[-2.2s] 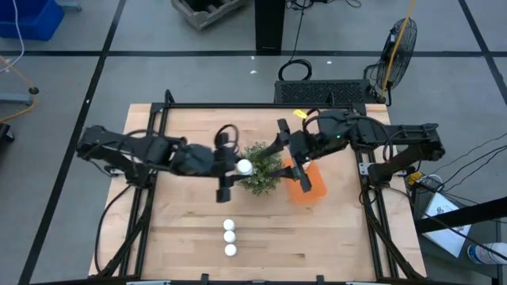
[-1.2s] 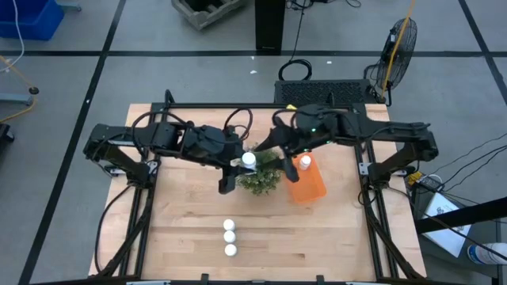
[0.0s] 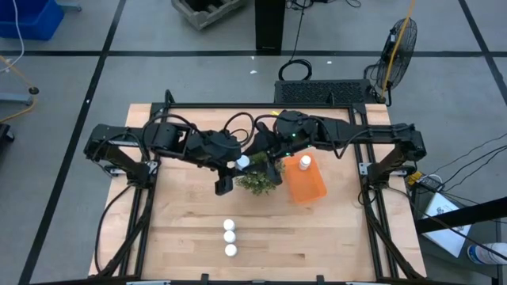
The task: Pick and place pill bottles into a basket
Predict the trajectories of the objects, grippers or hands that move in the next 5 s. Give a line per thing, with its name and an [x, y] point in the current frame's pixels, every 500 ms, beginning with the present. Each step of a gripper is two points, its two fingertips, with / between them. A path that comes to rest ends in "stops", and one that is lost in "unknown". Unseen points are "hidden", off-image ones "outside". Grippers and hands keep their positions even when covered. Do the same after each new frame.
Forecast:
white pill bottle: [242, 163] [262, 161] [288, 160] [303, 170] [306, 174] [308, 176] [308, 180] stops
robot's left gripper: [245, 162]/[246, 172] [233, 146]/[239, 167] [230, 154]/[236, 178] [229, 159]/[236, 182] [229, 162]/[236, 185] [229, 165]/[235, 189] [229, 166]/[235, 190] [225, 184]/[226, 208] [222, 218]/[218, 243] [231, 222]/[229, 248] [218, 209]/[218, 232]
robot's right gripper: [242, 170]/[240, 159] [264, 161]/[263, 153] [289, 162]/[290, 155] [303, 172]/[305, 166] [306, 175]/[308, 170] [306, 178]/[309, 171] [304, 181]/[308, 169] [305, 171]/[307, 157] [307, 175]/[307, 161] [308, 180]/[307, 165] [308, 179]/[307, 165]

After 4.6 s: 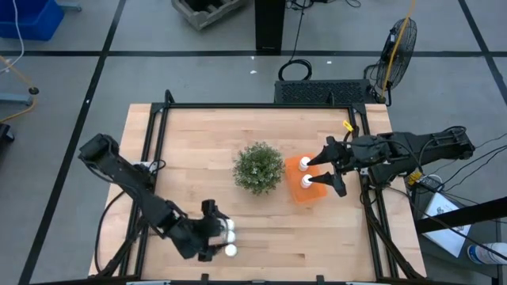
robot's left gripper: [229, 219]/[228, 244] [217, 211]/[217, 233] [216, 209]/[214, 230] [221, 212]/[215, 233] [227, 208]/[219, 229] [231, 214]/[221, 233] [231, 217]/[219, 235] [233, 214]/[219, 230] [234, 216]/[218, 231] [236, 213]/[221, 228] [239, 217]/[224, 232]
robot's right gripper: [308, 180]/[307, 166] [307, 177]/[307, 163] [305, 174]/[304, 159] [304, 172]/[304, 158] stops

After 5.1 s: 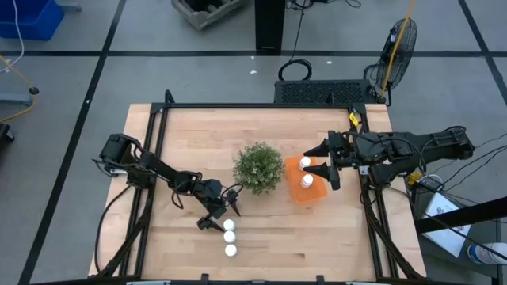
white pill bottle: [229, 226] [230, 219] [231, 207] [229, 193] [224, 174] [235, 167] [237, 159] [238, 158] [238, 158] [238, 158] [257, 152]
robot's left gripper: [239, 217]/[223, 232] [235, 223]/[219, 236] [232, 224]/[225, 230] [233, 192]/[231, 201] [223, 172]/[223, 183] [234, 163]/[237, 173] [236, 154]/[239, 164] [235, 158]/[238, 168] [236, 155]/[239, 164] [237, 155]/[239, 164] [234, 151]/[238, 167]
robot's right gripper: [303, 168]/[303, 155] [303, 168]/[303, 155] [299, 169]/[300, 156] [296, 173]/[295, 160] [273, 168]/[269, 153] [255, 154]/[253, 139] [246, 154]/[245, 139] [239, 160]/[238, 146] [238, 161]/[237, 147] [238, 161]/[237, 149] [256, 156]/[256, 148]

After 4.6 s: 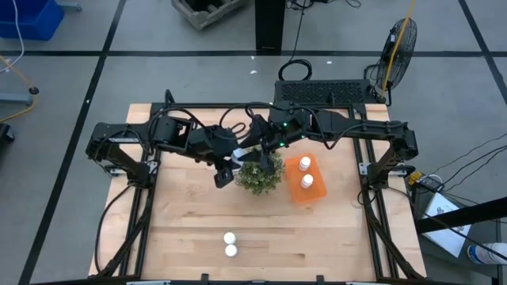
white pill bottle: [238, 158] [262, 150] [287, 167] [305, 183] [310, 190] [313, 191] [315, 193] stops
robot's left gripper: [237, 156]/[239, 165] [233, 149]/[237, 167] [232, 153]/[236, 173] [232, 156]/[236, 173] [232, 162]/[235, 180] [234, 168]/[237, 185] [233, 173]/[235, 191] [226, 191]/[224, 209] [226, 235]/[218, 252] [220, 232]/[215, 246] [223, 230]/[217, 243]
robot's right gripper: [238, 159]/[238, 150] [265, 150]/[265, 142] [296, 164]/[298, 156] [305, 187]/[308, 180] [310, 193]/[312, 186] [313, 192]/[315, 185] [313, 201]/[317, 187] [309, 197]/[309, 184] [307, 192]/[303, 178] stops

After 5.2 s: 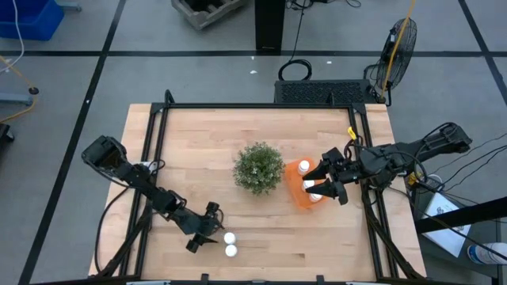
white pill bottle: [230, 238] [230, 238] [230, 238] [230, 238] [231, 240] [233, 241] [233, 241] [234, 236] [234, 215] [234, 195] [236, 183]
robot's left gripper: [224, 229]/[217, 242] [226, 228]/[219, 241] [227, 231]/[219, 242] [231, 229]/[223, 241] [234, 233]/[226, 245] [238, 236]/[229, 248] [238, 236]/[229, 247] [242, 238]/[234, 248] [240, 230]/[234, 238] [236, 199]/[233, 210] [244, 172]/[244, 183]
robot's right gripper: [305, 190]/[302, 180] [302, 185]/[300, 175] [302, 185]/[300, 174] [302, 185]/[300, 174] [302, 184]/[300, 174] [302, 185]/[300, 175] [302, 185]/[300, 175] [302, 185]/[300, 175] [302, 185]/[300, 174] [279, 177]/[277, 162] [256, 177]/[254, 163]

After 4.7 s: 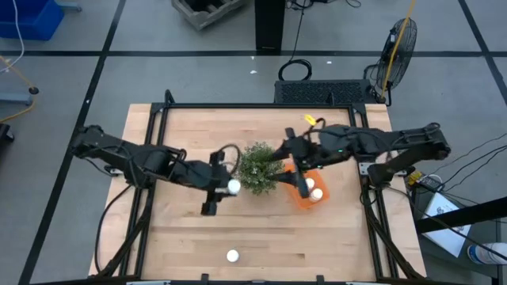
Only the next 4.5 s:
white pill bottle: [234, 187] [238, 180] [242, 173] [240, 172] [240, 171] [246, 171] [277, 166] [294, 169] [299, 178] [295, 177]
robot's left gripper: [238, 183]/[237, 195] [245, 171]/[246, 182] [244, 171]/[244, 182] [241, 170]/[242, 180] [241, 170]/[242, 180] [241, 168]/[242, 182] [235, 151]/[238, 169] stops
robot's right gripper: [265, 176]/[263, 161] [255, 176]/[253, 162] [248, 173]/[246, 157] [244, 172]/[243, 156] [241, 179]/[239, 164] [241, 176]/[240, 168] [280, 164]/[280, 156] [297, 173]/[299, 166] [299, 180]/[301, 174] [294, 178]/[296, 173]

